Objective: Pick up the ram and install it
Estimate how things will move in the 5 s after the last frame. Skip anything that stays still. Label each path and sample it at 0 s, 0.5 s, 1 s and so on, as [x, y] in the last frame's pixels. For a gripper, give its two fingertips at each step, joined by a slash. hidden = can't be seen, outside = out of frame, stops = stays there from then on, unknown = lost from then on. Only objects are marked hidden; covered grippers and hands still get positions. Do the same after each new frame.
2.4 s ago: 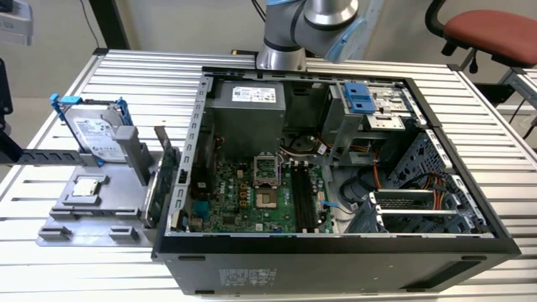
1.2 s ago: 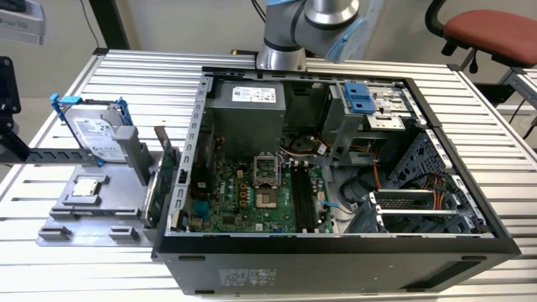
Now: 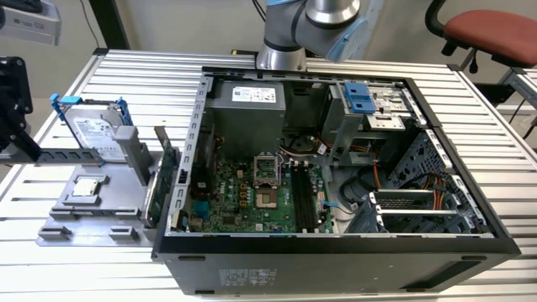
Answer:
RAM stick: [47, 157] [56, 157] [64, 156] [72, 155] [77, 154] [82, 153] [93, 153] [104, 153] [115, 153] [128, 153] [138, 153]
gripper: [32, 158]/[32, 158] [45, 158]/[45, 158] [55, 158]/[55, 158] [64, 158]/[64, 158] [67, 156]/[67, 156] [74, 155]/[74, 155] [84, 154]/[84, 154] [95, 154]/[95, 154] [106, 154]/[106, 154] [119, 154]/[119, 154] [130, 154]/[130, 154]

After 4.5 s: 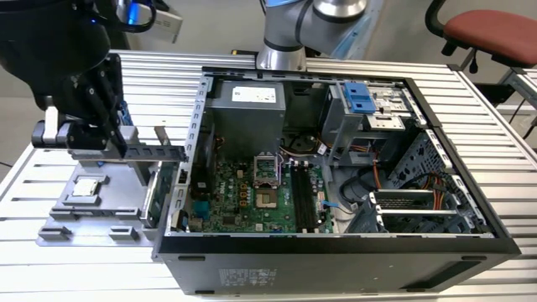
RAM stick: [128, 153] [138, 153] [148, 153] [159, 153] [170, 153] [182, 153] [193, 153] [204, 153] [214, 153] [225, 153] [235, 153]
gripper: [119, 154]/[119, 154] [130, 154]/[130, 154] [139, 155]/[139, 155] [150, 155]/[150, 155] [162, 155]/[162, 155] [174, 155]/[174, 155] [186, 155]/[186, 155] [197, 155]/[197, 155] [208, 155]/[208, 155] [218, 155]/[218, 155] [228, 155]/[228, 155]

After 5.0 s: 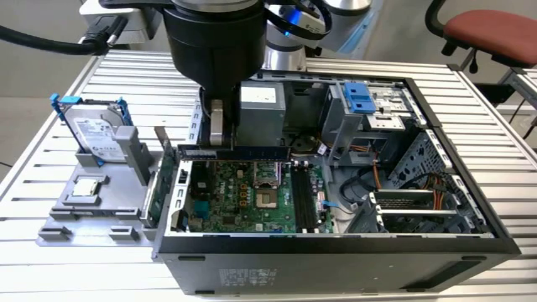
RAM stick: [235, 153] [245, 153] [260, 153] [274, 153] [289, 154] [301, 154] [313, 154] [325, 154] [336, 154] [343, 154] [347, 154]
gripper: [228, 155]/[228, 155] [237, 155]/[237, 155] [252, 155]/[252, 155] [266, 155]/[266, 155] [280, 155]/[280, 155] [292, 155]/[292, 155] [304, 155]/[304, 155] [315, 155]/[315, 155] [326, 155]/[326, 155] [330, 155]/[330, 155] [333, 155]/[333, 155]

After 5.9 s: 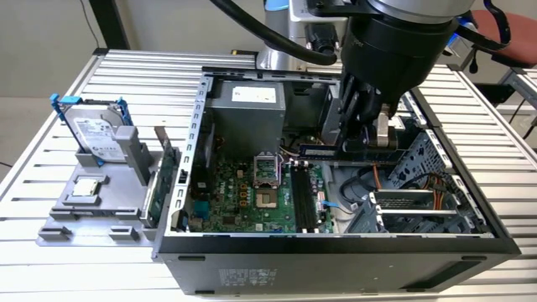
RAM stick: [353, 154] [353, 153] [352, 151] [348, 141] [345, 133] [343, 125] [342, 121] [340, 117] stops
gripper: [341, 155]/[341, 155] [341, 155]/[341, 155] [340, 152]/[340, 152] [338, 143]/[338, 143] [335, 134]/[335, 134] [332, 126]/[332, 126] [330, 119]/[330, 119] stops

